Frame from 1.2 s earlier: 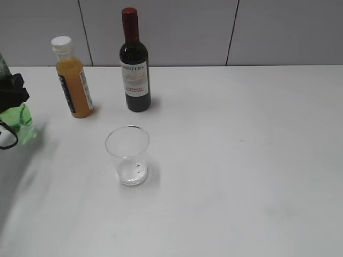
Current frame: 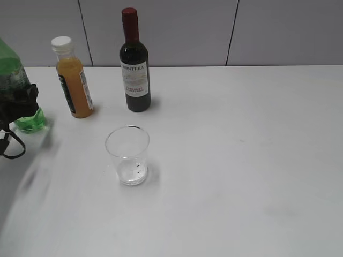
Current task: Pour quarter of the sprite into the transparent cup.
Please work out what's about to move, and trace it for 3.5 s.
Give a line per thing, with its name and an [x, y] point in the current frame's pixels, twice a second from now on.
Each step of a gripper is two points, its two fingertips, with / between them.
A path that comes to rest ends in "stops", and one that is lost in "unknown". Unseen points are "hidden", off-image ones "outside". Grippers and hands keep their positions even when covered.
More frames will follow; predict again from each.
robot's left gripper: [2, 96]/[33, 93] outside/[12, 103] outside outside outside outside outside outside

